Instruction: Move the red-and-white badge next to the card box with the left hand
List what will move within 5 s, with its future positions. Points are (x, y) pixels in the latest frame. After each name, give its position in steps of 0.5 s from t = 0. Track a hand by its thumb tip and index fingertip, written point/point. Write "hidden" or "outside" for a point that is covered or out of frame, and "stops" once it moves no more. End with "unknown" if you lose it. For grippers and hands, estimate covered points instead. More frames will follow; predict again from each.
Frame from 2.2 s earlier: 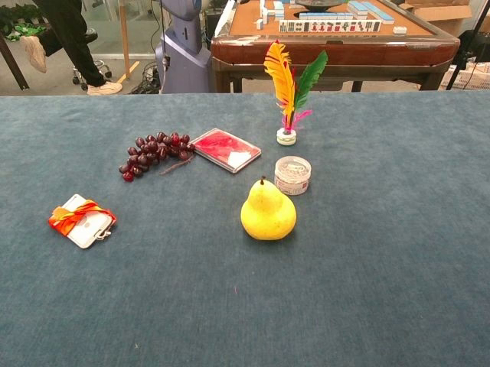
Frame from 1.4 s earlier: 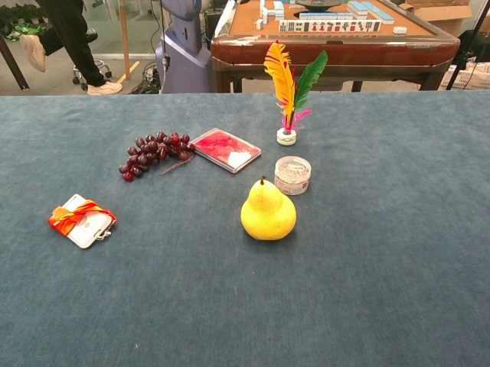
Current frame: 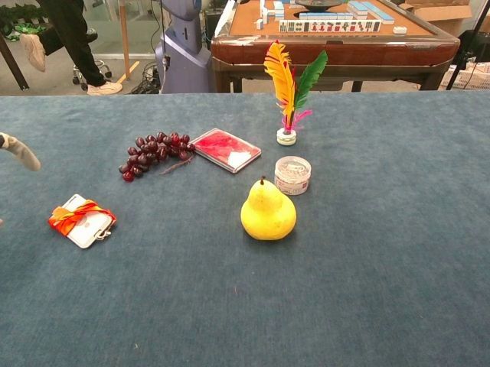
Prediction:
white badge with red-orange lanyard: (83, 221) (83, 221) (83, 221) (83, 221) (85, 219) (94, 215) (106, 210) stops
left robot hand: (2, 222)/(38, 168) (36, 203)/(12, 180) (60, 209)/(38, 186) (60, 217)/(41, 195) (63, 221)/(46, 199) (74, 215)/(58, 194) (92, 209)/(77, 188) (84, 202)/(68, 180) (87, 201)/(72, 179) (99, 202)/(85, 180) (100, 203)/(87, 181)

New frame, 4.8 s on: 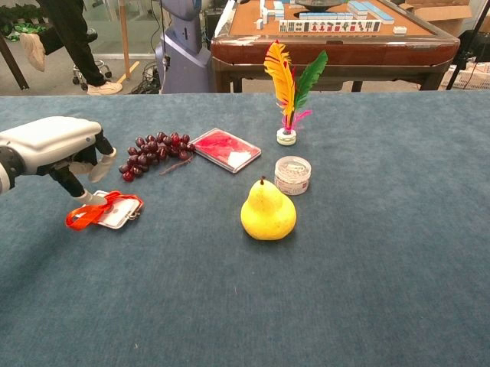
white badge with red-orange lanyard: (108, 209) (109, 209) (113, 210) (122, 209) (133, 208) (144, 206) (149, 205) stops
left robot hand: (106, 202)/(92, 180) (91, 205)/(79, 183) (104, 206)/(92, 187) (113, 205)/(102, 185) (126, 204)/(116, 183) (141, 201)/(133, 179) (149, 196)/(140, 174) (143, 193)/(133, 171) (134, 205)/(125, 183) (132, 222)/(126, 200) (141, 219)/(134, 196)

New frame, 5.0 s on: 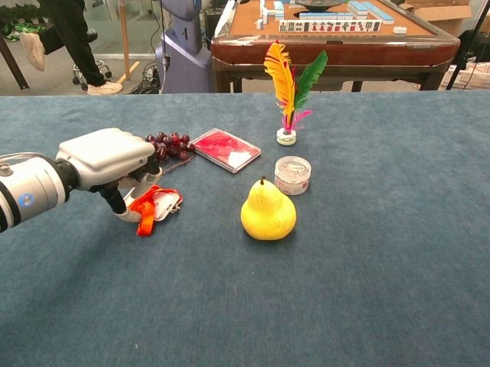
white badge with red-orange lanyard: (151, 203) (154, 200) (153, 196) (153, 196) (155, 196) (161, 197) (166, 197) (168, 196) stops
left robot hand: (141, 219)/(134, 196) (145, 213)/(138, 190) (155, 204)/(149, 183) (165, 203)/(159, 180) (174, 197)/(167, 176) (185, 193)/(178, 171) (192, 185)/(185, 164) (193, 176)/(185, 155) (184, 173)/(177, 151) (165, 191)/(159, 169) (170, 197)/(163, 174)

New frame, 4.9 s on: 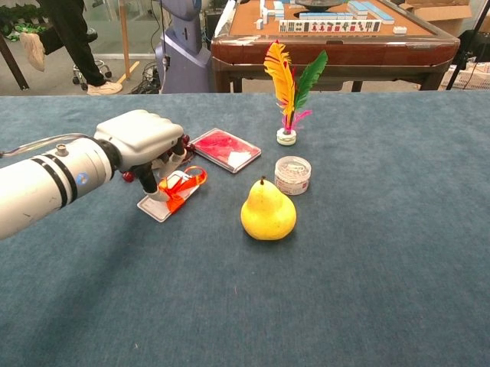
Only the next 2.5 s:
left robot hand: (168, 198)/(162, 176) (177, 191)/(170, 169) (164, 177)/(155, 154) (83, 163)/(74, 137) outside outside

